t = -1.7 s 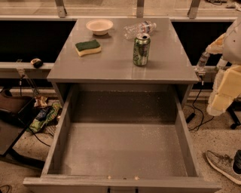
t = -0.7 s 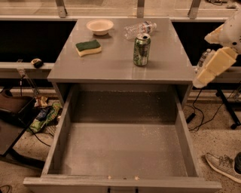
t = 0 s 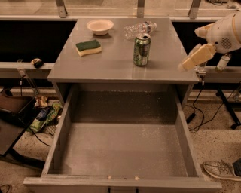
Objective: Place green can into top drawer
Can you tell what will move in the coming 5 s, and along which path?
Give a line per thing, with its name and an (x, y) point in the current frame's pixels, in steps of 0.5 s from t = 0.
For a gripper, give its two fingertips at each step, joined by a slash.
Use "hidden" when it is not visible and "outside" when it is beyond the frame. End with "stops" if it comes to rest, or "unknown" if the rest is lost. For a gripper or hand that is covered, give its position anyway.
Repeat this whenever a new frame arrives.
green soda can: (142, 50) (142, 50) (142, 50) (142, 50) (138, 50) (136, 50) (137, 50) (134, 53) (138, 69) (138, 94) (134, 113)
white robot gripper with yellow fingers: (180, 69)/(195, 31) (177, 70)/(192, 33) (163, 74)/(180, 43) (144, 70)/(160, 42) (131, 62)/(145, 41) (125, 55)/(136, 42) (127, 54)/(135, 43) (124, 58)/(134, 44) (125, 76)/(138, 58) (124, 101)/(139, 81) (121, 121)/(135, 102)

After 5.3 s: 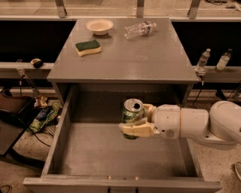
green soda can: (133, 119) (116, 116) (100, 116) (97, 126) (94, 136) (92, 139) (92, 139) (92, 140) stops
white robot gripper with yellow fingers: (120, 126)/(134, 107) (105, 123)/(117, 105) (90, 123)/(99, 106) (87, 134)/(96, 116) (84, 144)/(93, 125) (82, 147)/(90, 129) (81, 147)/(90, 129) (81, 153)/(93, 125) (81, 159)/(95, 121) (85, 162)/(100, 116) (95, 156)/(110, 108)

